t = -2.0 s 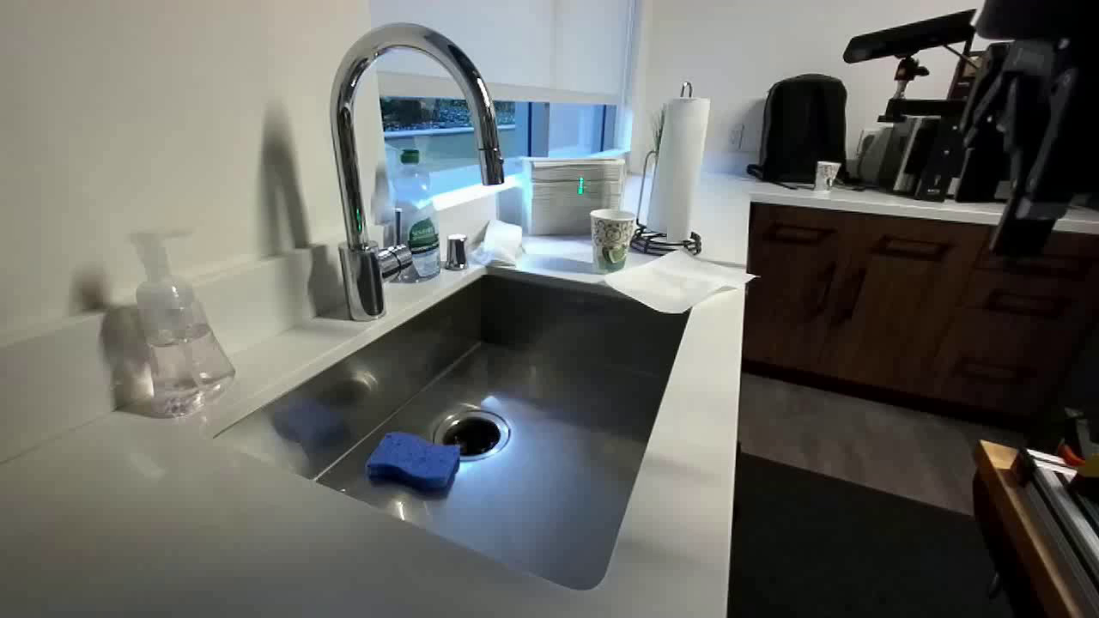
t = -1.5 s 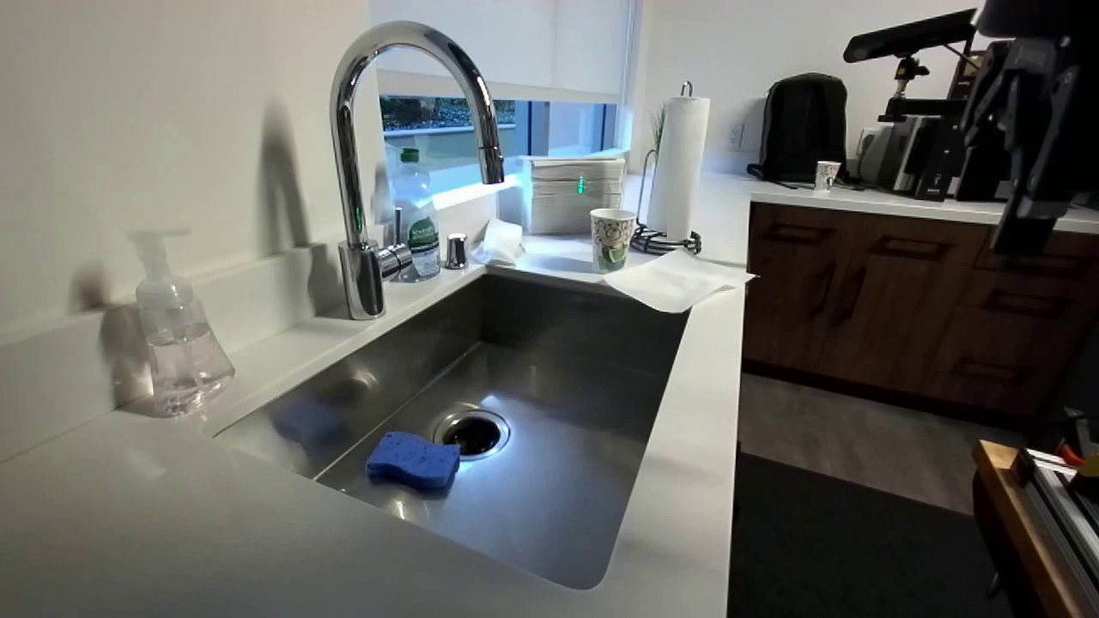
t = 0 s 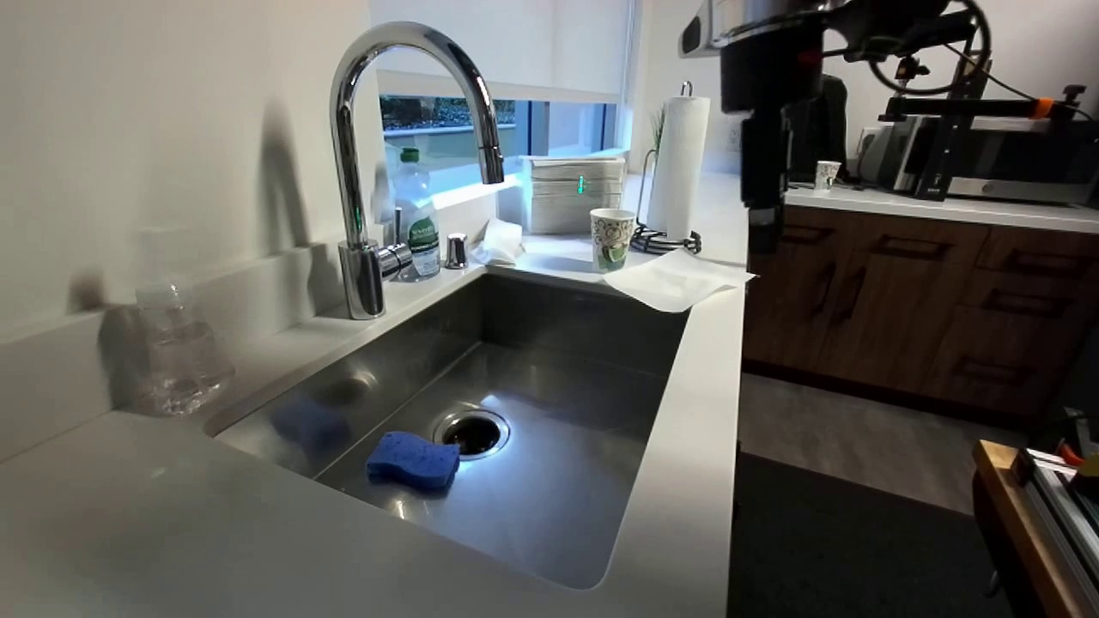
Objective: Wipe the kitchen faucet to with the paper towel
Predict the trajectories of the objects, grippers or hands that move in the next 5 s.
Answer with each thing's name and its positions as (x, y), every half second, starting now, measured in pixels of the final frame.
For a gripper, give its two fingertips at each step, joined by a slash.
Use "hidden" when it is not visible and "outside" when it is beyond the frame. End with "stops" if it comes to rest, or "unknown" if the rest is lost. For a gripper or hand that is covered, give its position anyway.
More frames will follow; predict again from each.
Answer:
white paper towel sheet: (677, 282) (677, 282) (677, 282) (677, 282) (677, 282) (677, 282) (677, 282) (677, 282) (679, 282) (681, 282) (712, 256)
gripper: (771, 235)/(765, 256) (715, 294)/(686, 312) (713, 289)/(683, 307) (679, 282)/(643, 296) (648, 236)/(606, 240) (668, 242)/(626, 249) (678, 243)/(639, 251) (695, 253)/(663, 259) (688, 268)/(666, 274) (681, 278)/(676, 280) (688, 272)/(688, 273)

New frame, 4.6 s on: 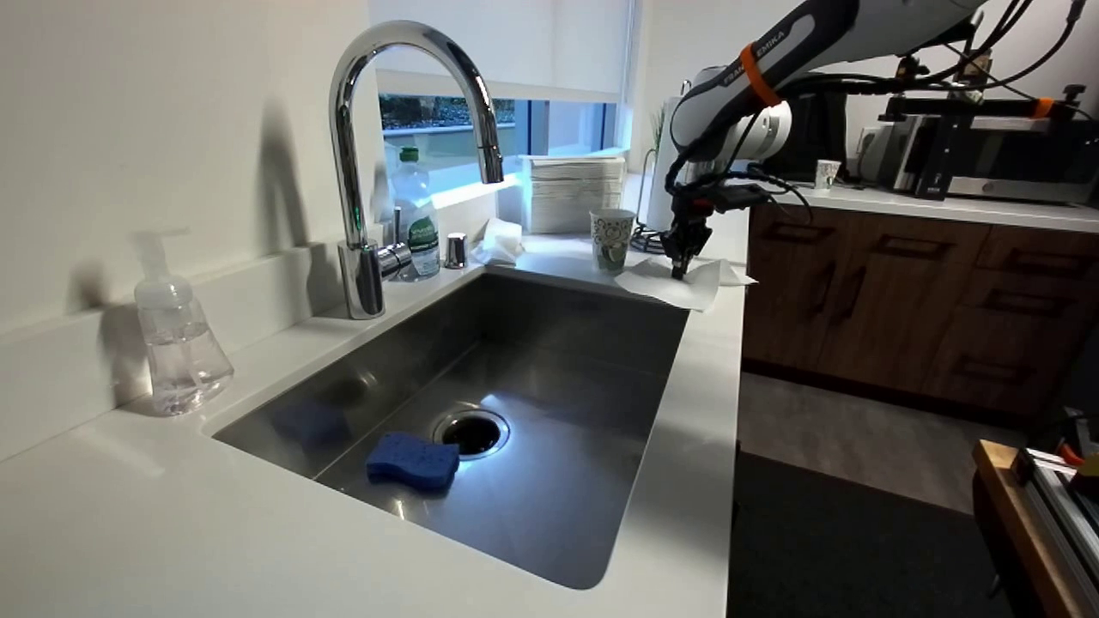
white paper towel sheet: (682, 282) (719, 249) (720, 207) (665, 151) (611, 95) (547, 64) (478, 49) (408, 35) (406, 30) (409, 25) (412, 21)
gripper: (680, 278)/(678, 279) (693, 264)/(693, 264) (718, 197)/(717, 197) (608, 101)/(607, 100) (570, 72)/(569, 71) (501, 45)/(500, 44) (437, 29)/(437, 28) (407, 34)/(406, 33) (371, 22)/(370, 21) (395, 13)/(394, 12) (420, 33)/(419, 33)

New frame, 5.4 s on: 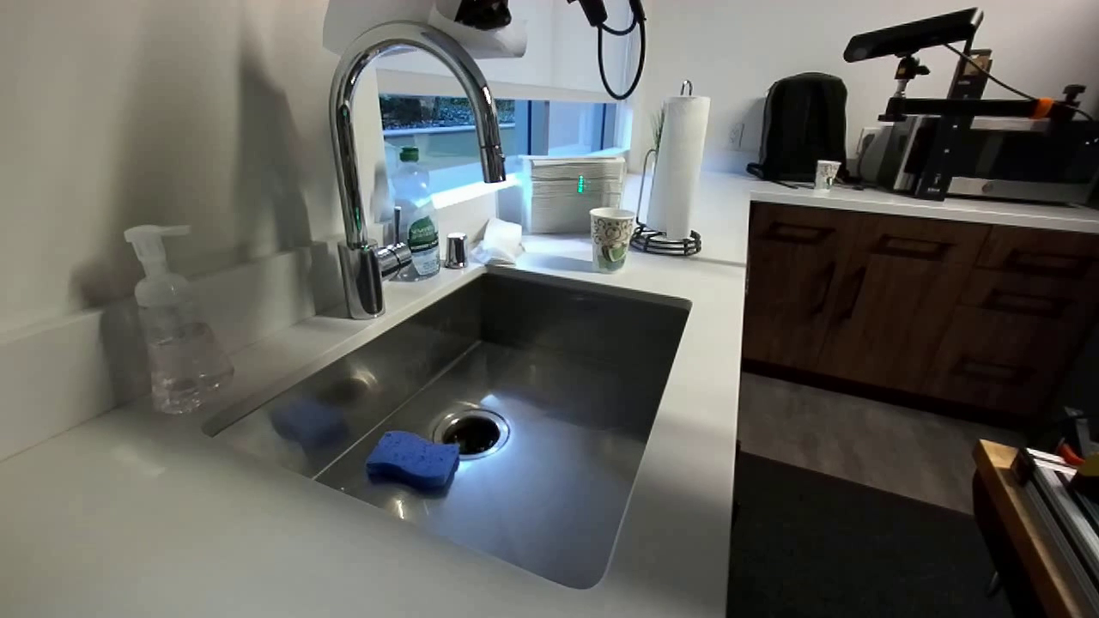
white paper towel sheet: (421, 24) (470, 49) (520, 113) (544, 145) (536, 109) (504, 54) (457, 52) (410, 49) (392, 47) (396, 22) (435, 31)
gripper: (426, 42)/(425, 42) (472, 62)/(471, 62) (514, 137)/(514, 137) (525, 187)/(525, 187) (501, 120)/(500, 119) (473, 15)/(472, 14) outside outside (385, 16)/(384, 16) (411, 17)/(410, 16) (452, 41)/(452, 40)

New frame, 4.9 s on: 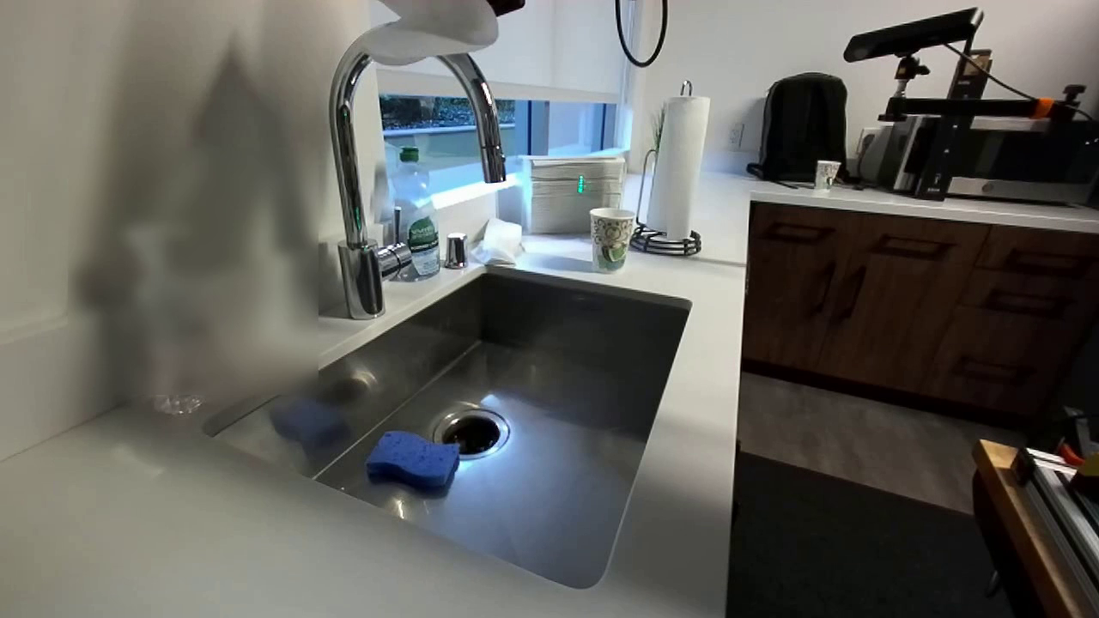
white paper towel sheet: (429, 27) (471, 56) (504, 109) (524, 129) (518, 104) (506, 68) (507, 75) (510, 85) (498, 40) (589, 77) (658, 92)
gripper: (445, 36)/(445, 35) (483, 100)/(482, 99) (515, 166)/(514, 166) (524, 194)/(523, 194) (501, 108)/(501, 107) (504, 117)/(503, 116) (518, 180)/(517, 180) (505, 146)/(504, 146) (522, 69)/(522, 68) (598, 71)/(598, 71) (656, 85)/(655, 85)

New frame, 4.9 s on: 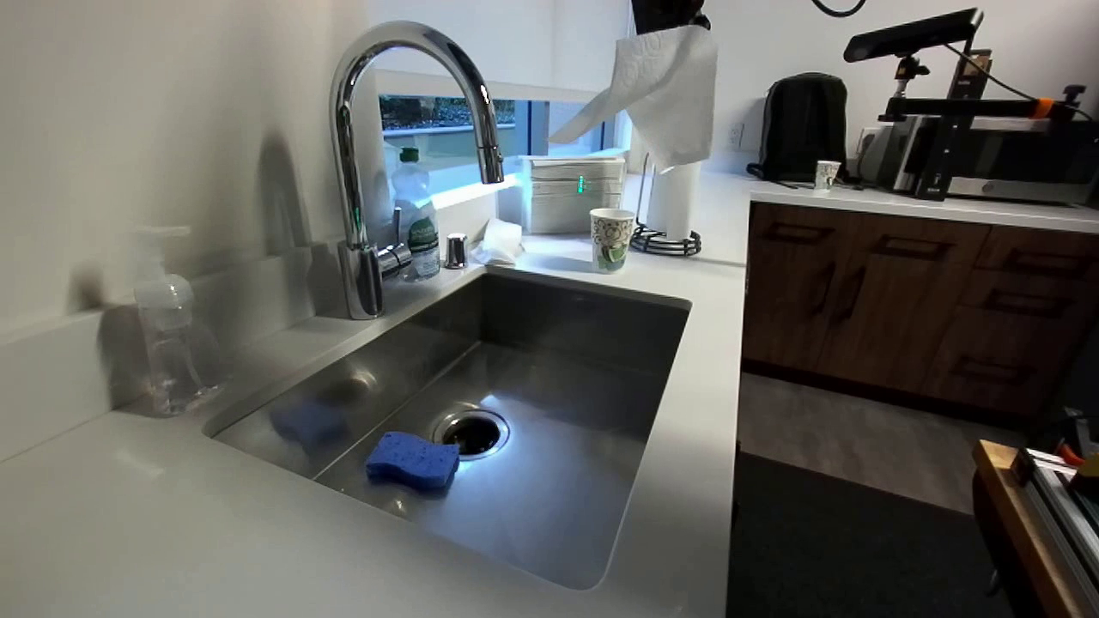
white paper towel sheet: (656, 93) (668, 87) (682, 85) (711, 107) (728, 199) (645, 398) (486, 471) (315, 513) (276, 567) (250, 606) (238, 606)
gripper: (652, 87)/(652, 87) (656, 82)/(656, 82) (658, 67)/(657, 66) (680, 57)/(680, 56) (665, 129)/(665, 128) (563, 326)/(563, 327) (421, 344)/(421, 345) (297, 421)/(296, 422) (138, 567)/(135, 572) (24, 473)/outside (182, 171)/(81, 168)

